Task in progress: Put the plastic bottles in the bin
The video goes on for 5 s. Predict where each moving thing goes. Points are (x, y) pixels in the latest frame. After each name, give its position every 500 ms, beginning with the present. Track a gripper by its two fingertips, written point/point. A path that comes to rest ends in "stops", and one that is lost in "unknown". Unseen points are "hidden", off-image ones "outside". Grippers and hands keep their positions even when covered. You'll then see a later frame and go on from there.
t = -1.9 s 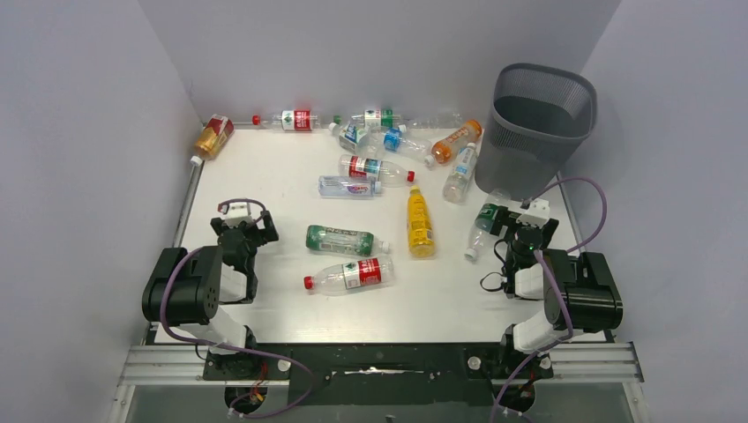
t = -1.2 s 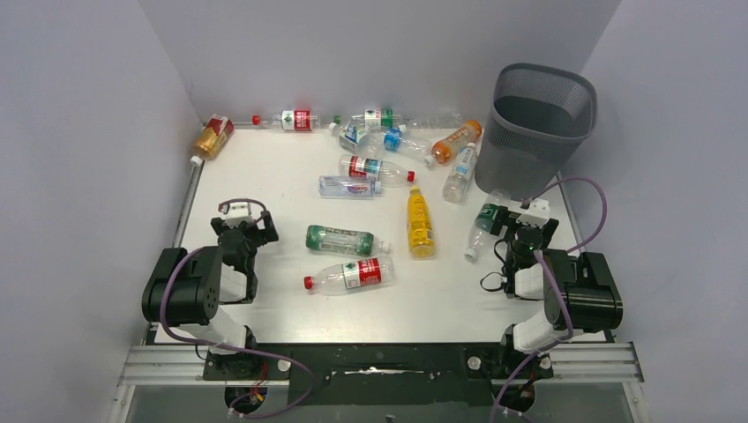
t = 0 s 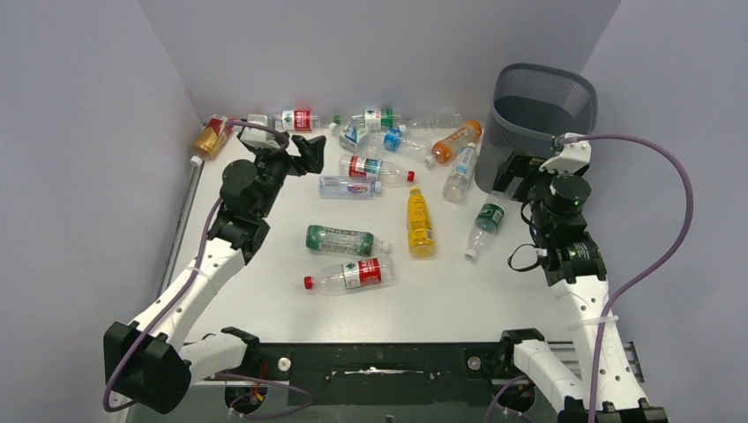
yellow juice bottle: (420, 223) (420, 223) (420, 223) (420, 223) (420, 223) (420, 223) (420, 223) (420, 223) (423, 222) (423, 195) (481, 121)
robot's left gripper: (289, 133)/(323, 136) (281, 137)/(313, 137) (347, 184)/(376, 185) (356, 200)/(384, 201) (344, 194)/(375, 193) (320, 204)/(350, 200) (321, 213)/(350, 210) stops
robot's right gripper: (503, 163)/(541, 169) (513, 163)/(551, 175) (478, 194)/(510, 204) (445, 211)/(475, 220) (440, 214)/(470, 220) (425, 211)/(455, 215) (406, 223)/(436, 224) (411, 219)/(431, 220) (411, 226)/(432, 226) (414, 206)/(433, 206) (468, 122)/(489, 126)

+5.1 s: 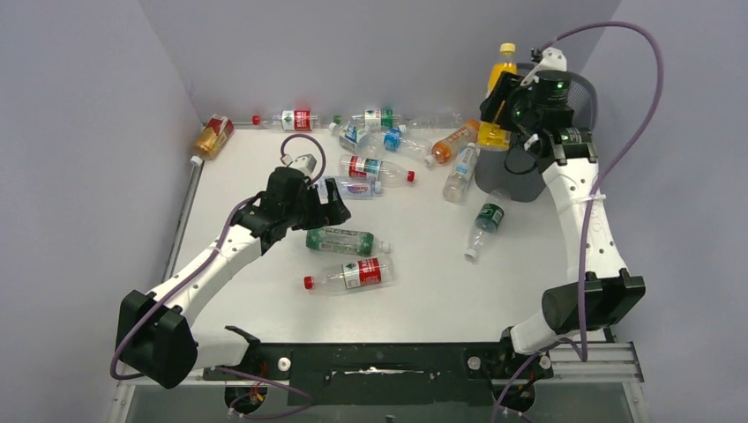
yellow juice bottle: (499, 99) (571, 74) (536, 119) (525, 129) (515, 138) (511, 143) stops
robot's left gripper: (320, 218)/(348, 214) (320, 218)/(349, 214) (318, 217)/(346, 213) (318, 213)/(346, 209) (318, 212)/(346, 207) (321, 220)/(349, 213) (326, 226)/(353, 219) (344, 237)/(374, 236) (343, 241)/(372, 243) (336, 251)/(365, 253) (316, 248)/(345, 247)
robot's right gripper: (485, 106)/(506, 111) (555, 79)/(574, 90) (553, 69)/(580, 87) (511, 96)/(542, 111) (475, 177)/(505, 190) (455, 211)/(484, 222) (455, 223)/(484, 232) (457, 240)/(485, 249) (454, 247)/(483, 258) (456, 244)/(484, 259) (452, 247)/(480, 263)

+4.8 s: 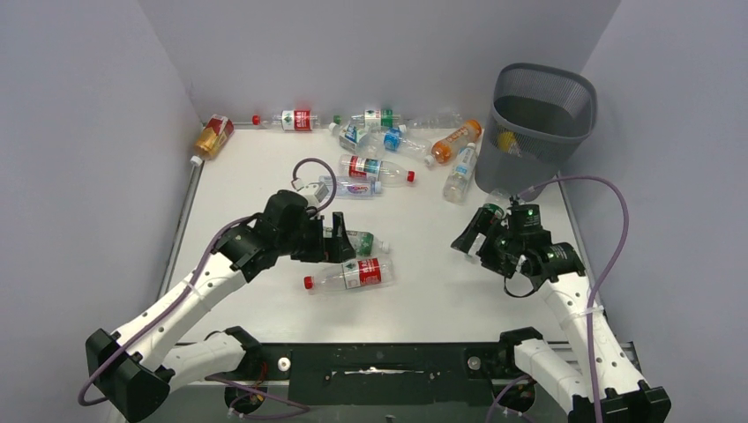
clear bottle with dark green label: (486, 223) (486, 223) (486, 223) (486, 223) (486, 226) (482, 224) (482, 185) (504, 104) (538, 98) (532, 117) hidden
robot's left gripper: (324, 252)/(354, 253) (311, 249)/(340, 249) (310, 246)/(340, 245) (307, 250)/(337, 246) (303, 247)/(333, 239) (306, 248)/(337, 241) (312, 249)/(343, 242) (312, 248)/(343, 242) (314, 254)/(344, 248) (319, 262)/(350, 258) (321, 268)/(353, 268)
robot's right gripper: (453, 245)/(481, 262) (455, 237)/(485, 254) (477, 219)/(506, 237) (473, 218)/(502, 233) (473, 222)/(500, 235) (474, 234)/(493, 241) (464, 194)/(485, 199) (489, 108)/(512, 115) (547, 81)/(567, 94) (533, 83)/(560, 103) (478, 122)/(511, 133)

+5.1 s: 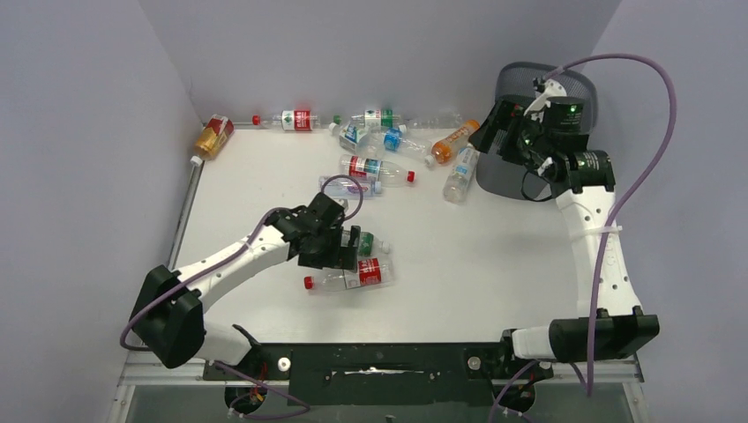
clear bottle with red label and red cap: (351, 276) (355, 282) (356, 291) (367, 288) (378, 270) (386, 257) (390, 252) (393, 246) (402, 231) (437, 176) (498, 127)
robot's left gripper: (323, 266)/(355, 269) (337, 269)/(366, 284) (342, 280)/(370, 297) (349, 294)/(364, 301) (366, 269)/(381, 275) (376, 264)/(391, 270) (380, 260)/(395, 266) (376, 259)/(398, 266) (355, 245)/(383, 251) (339, 237)/(368, 241) (339, 245)/(367, 249)
robot's right gripper: (470, 139)/(503, 148) (460, 183)/(491, 192) (454, 197)/(485, 206) (452, 206)/(482, 214) (437, 206)/(463, 216) (406, 210)/(429, 217) (386, 219)/(408, 224) (388, 220)/(403, 223) (392, 216)/(408, 218) (439, 147)/(458, 151) (512, 96)/(534, 105)

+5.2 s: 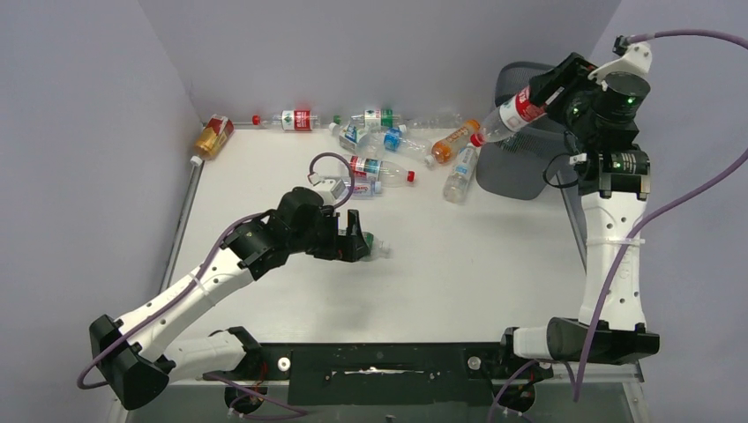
clear bottle with red label and red cap: (519, 111) (530, 121) (532, 141) (533, 152) hidden hidden hidden hidden (533, 152) stops
green tea bottle with white cap: (346, 241) (346, 241) (346, 241) (346, 241) (346, 241) (346, 241) (347, 238) (345, 236) (346, 233) (369, 222) (379, 218)
robot's left gripper: (340, 247)/(368, 251) (339, 250)/(367, 254) (335, 250)/(363, 253) (332, 251)/(361, 250) (331, 262)/(357, 246) (328, 252)/(349, 228) (321, 246)/(340, 223) (321, 242)/(334, 230) (325, 224)/(341, 214) (360, 210)/(377, 203) (370, 204)/(386, 197)
robot's right gripper: (537, 80)/(559, 91) (593, 47)/(613, 63) (558, 60)/(586, 82) (523, 71)/(556, 89) (477, 123)/(511, 134) (465, 145)/(499, 154) (451, 163)/(484, 169) (430, 192)/(462, 196) (402, 216)/(433, 214) (380, 231)/(408, 225) (371, 240)/(398, 233)

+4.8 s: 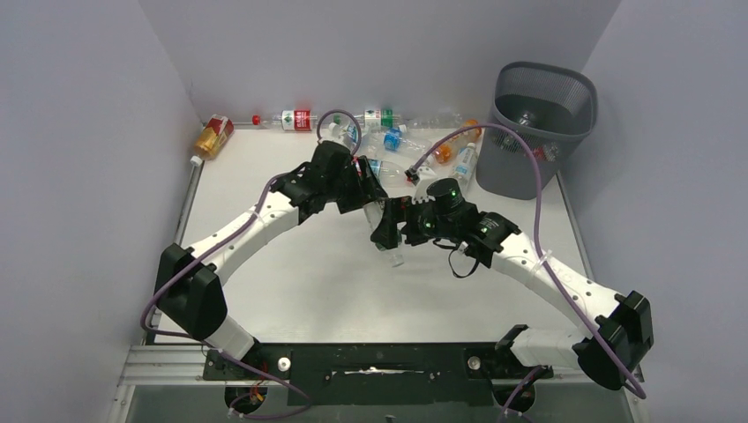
green tea bottle with white cap: (379, 217) (380, 219) (381, 219) (426, 170) (486, 114) (543, 86) (523, 117) stops
robot's left gripper: (368, 203)/(385, 197) (372, 204)/(388, 198) (369, 203)/(395, 195) (343, 187)/(369, 178) (330, 203)/(356, 194) (331, 213)/(355, 205) (333, 216)/(357, 208) (373, 205)/(399, 201) (414, 188)/(441, 190) (431, 182)/(457, 191) (434, 183)/(458, 195)
robot's right gripper: (373, 238)/(400, 231) (374, 239)/(397, 233) (378, 237)/(396, 233) (397, 220)/(417, 218) (475, 128)/(496, 133) (532, 87)/(550, 97) (538, 75)/(562, 94) (534, 99)/(563, 116) (520, 146)/(552, 162) (519, 165)/(551, 182) (516, 178)/(549, 196)

